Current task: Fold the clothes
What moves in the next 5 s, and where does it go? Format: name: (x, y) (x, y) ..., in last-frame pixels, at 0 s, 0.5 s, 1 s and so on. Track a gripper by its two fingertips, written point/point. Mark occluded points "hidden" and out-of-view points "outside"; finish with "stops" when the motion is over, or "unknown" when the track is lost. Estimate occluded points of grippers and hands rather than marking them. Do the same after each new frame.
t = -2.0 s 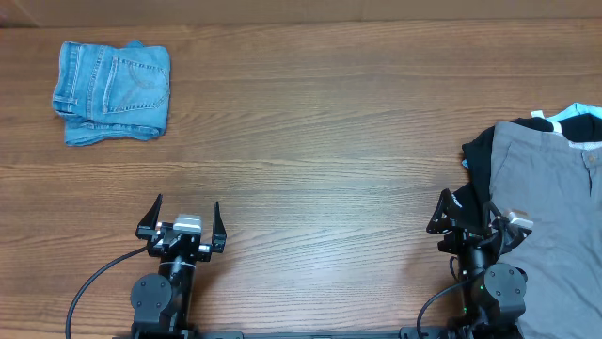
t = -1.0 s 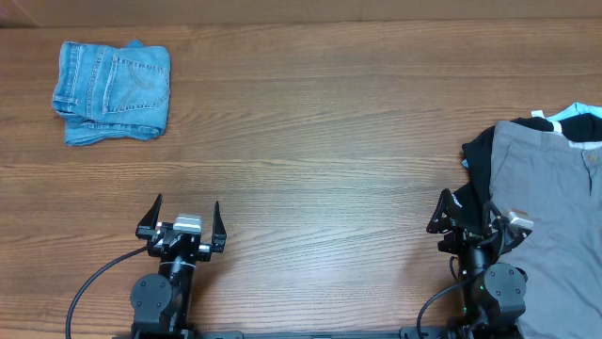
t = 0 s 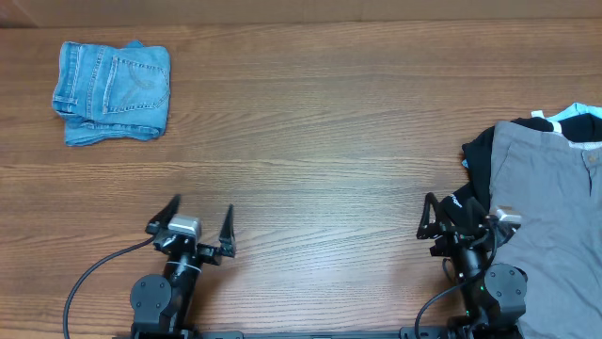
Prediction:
robot's left gripper: (181, 196)/(230, 205) (170, 186)/(226, 202) (152, 140)/(212, 146) (177, 144)/(230, 149) (184, 145)/(234, 148) (188, 146)/(236, 148) (188, 146)/(236, 147) (187, 150)/(236, 152) (187, 155)/(236, 157) (187, 153)/(236, 155) (187, 148)/(236, 150)
robot's right gripper: (426, 196)/(467, 199) (426, 175)/(469, 177) (414, 131)/(462, 143) (482, 132)/(514, 154) (493, 162)/(517, 181) (488, 179)/(509, 192) (509, 187)/(509, 188) (541, 147)/(542, 147) (534, 139)/(547, 148) (499, 150)/(526, 168) (473, 167)/(498, 179)

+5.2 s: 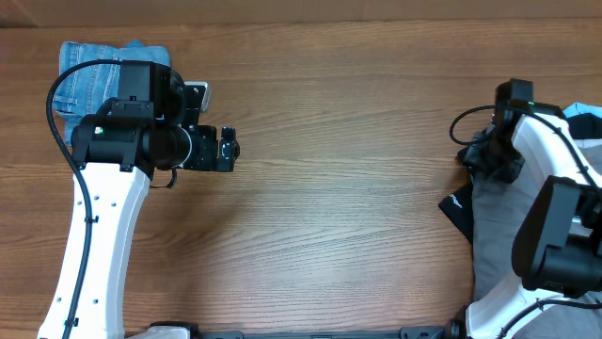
grey shorts: (568, 233) (568, 233) (568, 233) (568, 233) (568, 233) (568, 232) (566, 231) (522, 184) (483, 182) (444, 180) (404, 179)
robot's left gripper: (187, 148)/(236, 150) (187, 150)/(236, 151) (187, 150)/(236, 151) (187, 150)/(236, 151) (187, 151)/(236, 152) (187, 151)/(236, 152) (187, 150)/(236, 152) (168, 123)/(223, 126) (123, 104)/(189, 107) (205, 107)/(253, 120) (240, 118)/(278, 129)
robot's right gripper: (470, 167)/(494, 176) (486, 172)/(500, 177) (479, 162)/(505, 169) (478, 166)/(498, 169) (479, 166)/(502, 170) (483, 172)/(494, 175) (509, 150)/(509, 150) (438, 67)/(438, 67) (313, 99)/(361, 86) (383, 62)/(442, 60) (403, 83)/(463, 83)

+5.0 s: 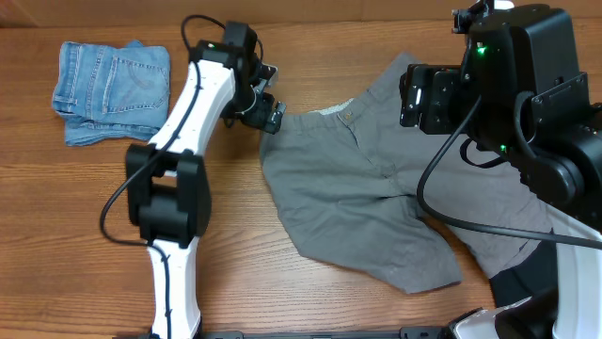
grey shorts: (404, 179) (403, 179) (302, 168) (272, 163) (271, 163) (272, 162) (272, 163) (272, 163) (272, 163) (282, 160) (293, 158)
robot's left gripper: (240, 118)/(278, 129) (264, 131)/(265, 132) (157, 127)/(158, 127) (122, 96)/(155, 88) (158, 80)/(193, 78) (163, 80)/(199, 79) (165, 79)/(202, 78) (178, 80)/(216, 81) (178, 79)/(216, 80) (178, 71)/(218, 73) (175, 87)/(215, 90)
robot's right gripper: (403, 83)/(463, 83) (403, 84)/(464, 84) (411, 80)/(471, 83) (430, 100)/(479, 117) (413, 162)/(443, 176) (432, 163)/(432, 163) (448, 104)/(470, 114) (423, 144)/(444, 151) (423, 155)/(423, 155) (457, 82)/(472, 86) (444, 101)/(482, 117)

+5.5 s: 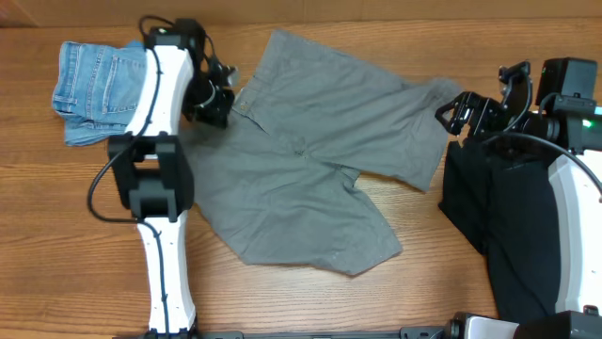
grey shorts: (303, 155) (289, 156) (276, 157) (273, 157) (273, 157) (274, 158) (279, 159) (284, 160) (285, 160) (293, 154) (299, 151)
folded blue jeans: (113, 92) (107, 91) (101, 90) stops
robot's left gripper: (226, 129)/(226, 129) (188, 157)/(188, 157) (158, 162)/(160, 162) (157, 116)/(174, 112) (177, 114)/(194, 111) (178, 116)/(195, 113) (177, 115)/(196, 112) (178, 119)/(195, 117) (178, 122)/(194, 120) (175, 117)/(193, 115) (174, 115)/(194, 112)
robot's right gripper: (435, 117)/(471, 133) (434, 118)/(468, 135) (429, 126)/(462, 145) (398, 165)/(417, 178) (383, 169)/(398, 177) (387, 169)/(388, 170) (412, 178)/(415, 180) (399, 195)/(420, 206) (366, 231)/(386, 237) (366, 246)/(366, 246) (402, 168)/(428, 177)

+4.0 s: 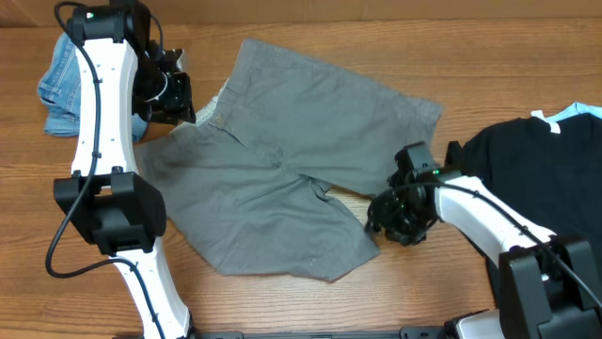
grey shorts: (285, 160) (293, 154) (299, 151) (299, 151) (300, 153) (300, 151) (301, 152) (302, 154) stops
robot's right gripper: (366, 231)/(386, 237) (366, 246)/(366, 246) (402, 168)/(428, 177) (363, 215)/(393, 225) (357, 226)/(357, 226) (343, 189)/(344, 189) (352, 208)/(381, 219) (361, 223)/(365, 225) (349, 233)/(385, 246) (358, 243)/(358, 243) (353, 207)/(353, 207)

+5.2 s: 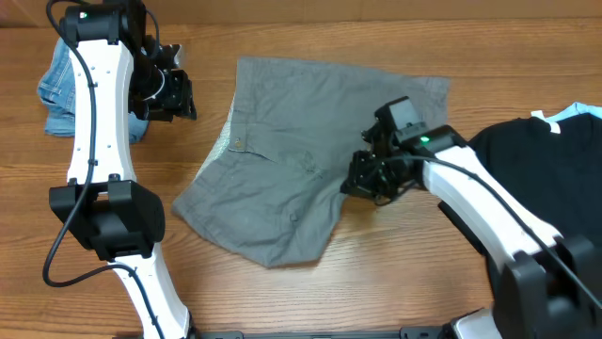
robot's right gripper: (342, 189)/(342, 190) (325, 187)/(346, 195) (334, 177)/(335, 178) (292, 153)/(313, 157) (335, 144)/(357, 149) (325, 195)/(344, 207) (315, 200)/(332, 216) (297, 211)/(311, 224) (310, 199)/(322, 207) (322, 202)/(322, 202) (381, 236)/(381, 236)

